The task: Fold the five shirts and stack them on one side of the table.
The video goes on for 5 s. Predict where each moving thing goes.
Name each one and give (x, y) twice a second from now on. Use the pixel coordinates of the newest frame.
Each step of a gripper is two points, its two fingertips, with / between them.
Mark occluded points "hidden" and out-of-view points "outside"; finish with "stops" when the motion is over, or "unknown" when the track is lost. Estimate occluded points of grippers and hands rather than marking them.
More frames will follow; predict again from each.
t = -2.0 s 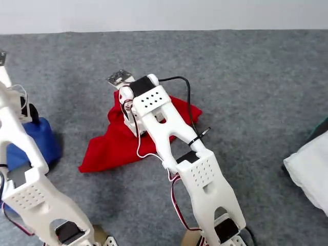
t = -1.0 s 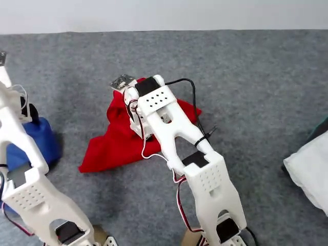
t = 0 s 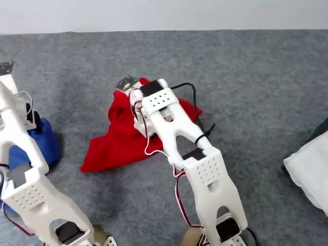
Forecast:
red shirt: (138, 129) (139, 129) (140, 129) (140, 128) (147, 126) (175, 126) (193, 129) (194, 130) (194, 130) (194, 130) (194, 122)
left gripper: (40, 130)/(30, 129) (40, 130)/(30, 129) (40, 130)/(30, 129) (43, 128)/(33, 127) (64, 119)/(53, 116) (105, 113)/(93, 109) (147, 129)/(134, 118) (178, 149)/(166, 133) (181, 150)/(170, 132) (176, 137)/(172, 131) (164, 109)/(159, 106)
right gripper: (151, 136)/(155, 131) (156, 127)/(160, 123) (157, 130)/(161, 126) (164, 118)/(168, 114) (188, 94)/(193, 91) (262, 91)/(267, 90) (287, 98)/(292, 97) (286, 100)/(291, 99) (286, 100)/(291, 99) (286, 100)/(291, 99) (289, 90)/(295, 88)

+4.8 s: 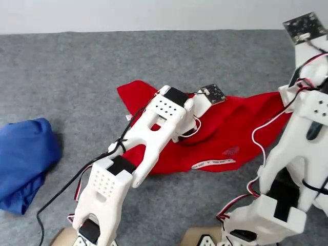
red shirt: (194, 130) (194, 110) (195, 89) (196, 79) (193, 124) (194, 140) (190, 131) (186, 111) (186, 106) (187, 113) (189, 125)
left gripper: (177, 137)/(173, 132) (146, 68)/(139, 66) (116, 32)/(107, 27) (73, 33)/(62, 25) (39, 76)/(26, 69) (86, 106)/(78, 106) (106, 90)/(98, 91) (114, 64)/(107, 64) (113, 67)/(107, 66) (110, 81)/(105, 77) (109, 105)/(104, 101)
right gripper: (286, 100)/(291, 99) (294, 73)/(300, 72) (300, 34)/(307, 32) outside outside (271, 53)/(277, 50) (259, 40)/(265, 37) (243, 21)/(249, 18) (238, 29)/(244, 26) (239, 49)/(244, 46) (246, 80)/(251, 77)

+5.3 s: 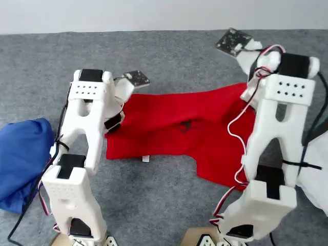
left gripper: (110, 133)/(106, 129) (111, 135)/(106, 131) (111, 135)/(106, 131) (110, 143)/(105, 138) (108, 141)/(100, 130) (119, 135)/(110, 123) (142, 134)/(134, 123) (199, 160)/(195, 148) (223, 174)/(221, 161) (228, 178)/(225, 166) (229, 171)/(227, 166)
right gripper: (248, 101)/(253, 97) (244, 133)/(249, 129) (244, 138)/(249, 134) (246, 147)/(251, 142) (250, 136)/(259, 128) (259, 132)/(270, 124) (270, 134)/(283, 127) (287, 148)/(303, 146) (291, 150)/(307, 149) stops

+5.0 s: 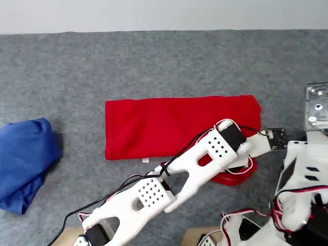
red shirt: (190, 134) (190, 135) (190, 135) (189, 134) (185, 130) (181, 127) (178, 124) stops
left gripper: (229, 171)/(227, 166) (227, 175)/(225, 163) (221, 175)/(219, 161) (218, 166)/(216, 160) (210, 150)/(207, 145) (203, 136)/(200, 131) (196, 124)/(192, 119) (189, 118)/(185, 114) (184, 114)/(180, 110) (185, 113)/(181, 108) (189, 116)/(185, 112)

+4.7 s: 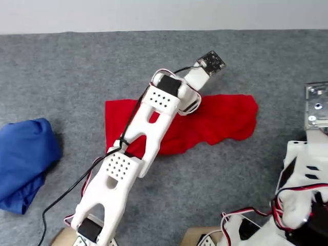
red shirt: (178, 124) (178, 124) (178, 124) (179, 126) (182, 128) (191, 133) stops
left gripper: (187, 113)/(182, 109) (191, 119)/(187, 114) (195, 124)/(191, 119) (203, 138)/(200, 133) (218, 159)/(216, 153) (235, 177)/(234, 171) (233, 183)/(232, 169) (221, 130)/(214, 118) (162, 107)/(152, 100) (103, 84)/(91, 82) (71, 73)/(57, 74)
right gripper: (291, 150)/(307, 149) (291, 150)/(307, 149) (290, 150)/(307, 149) (290, 149)/(306, 148) (290, 148)/(306, 147) (291, 146)/(307, 145) (292, 144)/(308, 143) (292, 145)/(308, 143) (276, 142)/(291, 139) (260, 140)/(274, 134) (238, 135)/(253, 129)

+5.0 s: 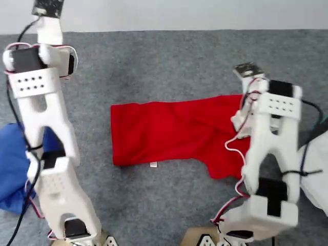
left gripper: (72, 72)/(57, 73) (64, 81)/(50, 82) (56, 89)/(42, 91) (55, 93)/(41, 95) (56, 94)/(42, 96) (56, 94)/(43, 96) (59, 94)/(45, 96) (75, 95)/(61, 94) (115, 115)/(104, 110) (176, 155)/(170, 145) (222, 182)/(219, 169)
right gripper: (239, 135)/(253, 129) (233, 134)/(247, 127) (228, 133)/(241, 125) (225, 140)/(238, 129) (226, 143)/(239, 132) (241, 141)/(253, 131) (257, 143)/(268, 133) (266, 135)/(278, 126) (271, 138)/(285, 132) (273, 160)/(291, 157) (273, 176)/(294, 176)

